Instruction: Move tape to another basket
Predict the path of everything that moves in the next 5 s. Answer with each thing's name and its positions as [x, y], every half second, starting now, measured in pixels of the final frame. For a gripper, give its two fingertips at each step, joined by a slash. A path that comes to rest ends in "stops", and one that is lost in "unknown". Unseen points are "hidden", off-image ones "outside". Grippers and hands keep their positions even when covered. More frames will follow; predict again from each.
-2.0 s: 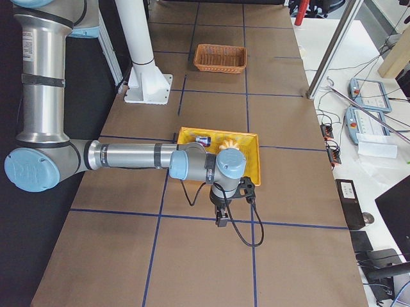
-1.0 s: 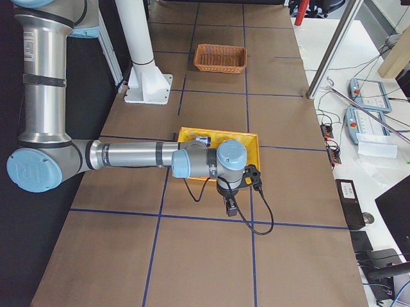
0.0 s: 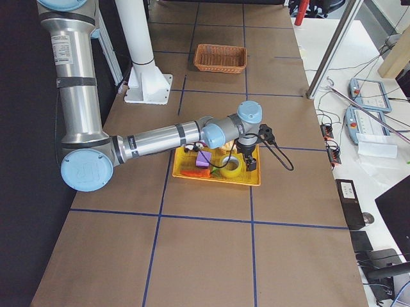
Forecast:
yellow tape roll: [231, 166] [231, 166] [231, 166] [231, 166] [235, 164] [239, 161] [244, 145] [249, 117] [243, 89] [232, 63] [218, 45]
robot's left gripper: outside outside outside outside outside outside outside outside outside [234, 3]/outside [223, 7]/outside
robot's right gripper: [239, 154]/[248, 170] [237, 157]/[246, 172] [234, 161]/[242, 176] [231, 163]/[239, 177] [233, 170]/[235, 173] [240, 167]/[242, 170] [247, 151]/[249, 155] [250, 122]/[250, 125] [246, 95]/[246, 99] [233, 73]/[234, 77] [216, 53]/[217, 57]

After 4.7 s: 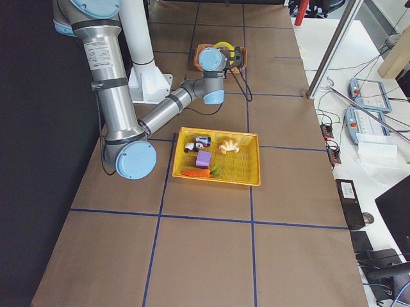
yellow tape roll: [224, 53] [213, 38] [203, 22] [197, 13] [195, 13] [194, 13] [193, 13] stops
robot's left gripper: [228, 7]/outside [219, 4]/outside outside outside [194, 8]/outside [185, 11]/outside [186, 9]/outside [188, 8]/outside [190, 7]/outside stops
robot's right gripper: [225, 63]/[225, 67] [209, 42]/[210, 46] [202, 26]/[203, 31] [199, 21]/[200, 25] [199, 20]/[200, 24] [197, 21]/[198, 25] [194, 21]/[195, 25] stops

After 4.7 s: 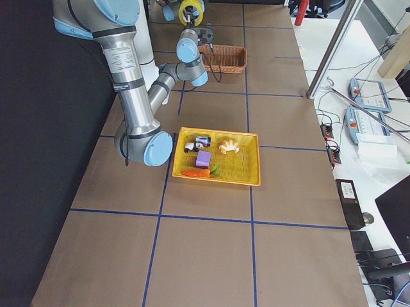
yellow tape roll: [191, 12] [191, 12] [190, 12] [190, 12] [192, 13] [199, 17] [207, 23] [215, 32] [220, 37] [223, 42] [225, 48]
robot's left gripper: [191, 9]/outside [192, 6]/[193, 0] [192, 4]/outside [192, 4]/outside [192, 3]/outside [198, 7]/[199, 2] [209, 22]/[210, 18] [217, 35]/[218, 34] [221, 43]/[222, 44] [225, 49]/[225, 50] [226, 54]/[226, 55]
robot's right gripper: [193, 21]/[193, 25] [192, 21]/[193, 25] [193, 20]/[194, 26] [194, 13]/[197, 32] [198, 16]/[201, 36] [208, 25]/[210, 45] [226, 43]/[224, 62] [236, 67]/[234, 85] [236, 94]/[237, 109] [233, 123]/[238, 138] [230, 136]/[237, 152]

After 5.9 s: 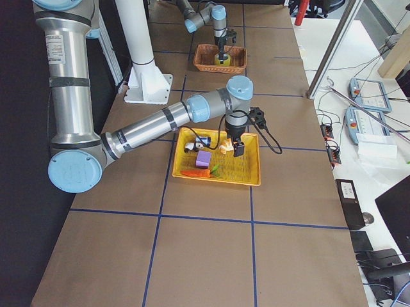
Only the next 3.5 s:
robot's left gripper: [222, 57]/[222, 63] [232, 38]/[229, 46] [241, 11]/[237, 18] outside/[230, 1] outside stops
robot's right gripper: [229, 139]/[236, 156] [230, 153]/[237, 172] [218, 182]/[225, 204] [212, 192]/[217, 214] stops

